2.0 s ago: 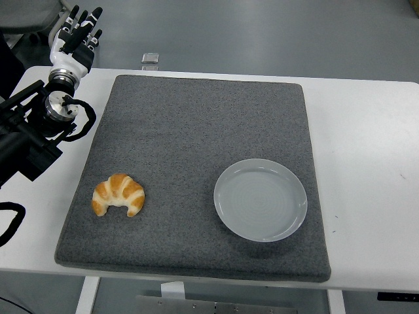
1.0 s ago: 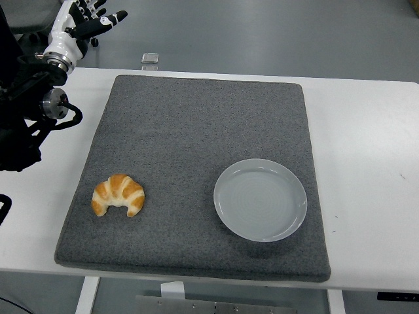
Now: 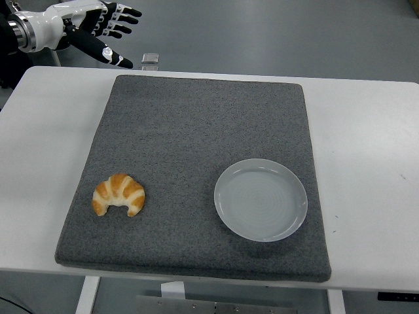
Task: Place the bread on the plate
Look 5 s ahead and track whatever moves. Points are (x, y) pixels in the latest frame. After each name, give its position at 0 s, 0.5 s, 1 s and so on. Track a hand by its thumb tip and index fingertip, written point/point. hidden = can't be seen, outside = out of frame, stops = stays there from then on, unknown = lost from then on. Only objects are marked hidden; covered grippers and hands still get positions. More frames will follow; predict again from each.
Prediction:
black and white robot hand: (132, 65)/(141, 14) (107, 113)/(139, 63) (83, 155)/(121, 110) (77, 192)/(120, 151) (97, 204)/(139, 165) (107, 209)/(149, 172) (107, 212)/(150, 178) (107, 214)/(151, 181) (111, 208)/(152, 178) (112, 212)/(153, 185) (122, 206)/(152, 188)

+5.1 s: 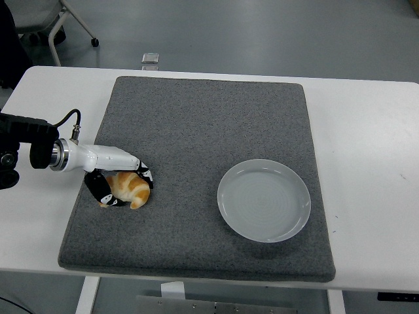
golden croissant: (125, 188) (121, 187) (120, 170) (136, 126) (156, 60) (208, 39) (276, 85) (291, 138) (282, 172) (274, 190) (266, 199)
black and white robot hand: (124, 203)/(152, 188) (123, 201)/(146, 188) (124, 184)/(147, 171) (138, 141)/(164, 127) (159, 78)/(188, 60) (211, 59)/(244, 38) (276, 105)/(314, 89) (290, 154)/(326, 144) (280, 185)/(311, 178) (272, 202)/(301, 196) (265, 210)/(292, 205)

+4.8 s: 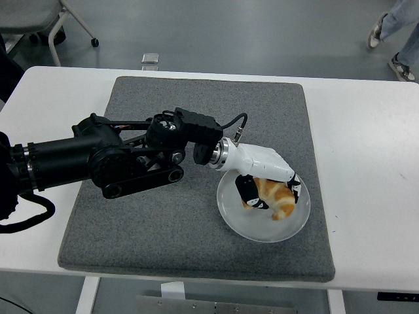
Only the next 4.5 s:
golden croissant: (270, 197) (261, 202) stops
black and white robot hand: (268, 207)/(296, 202) (260, 212)/(288, 209) (258, 212)/(286, 208) (250, 213)/(300, 196) (281, 178)/(336, 136) (263, 61)/(270, 39) outside outside (92, 0)/(70, 0) (97, 0)/(77, 0)

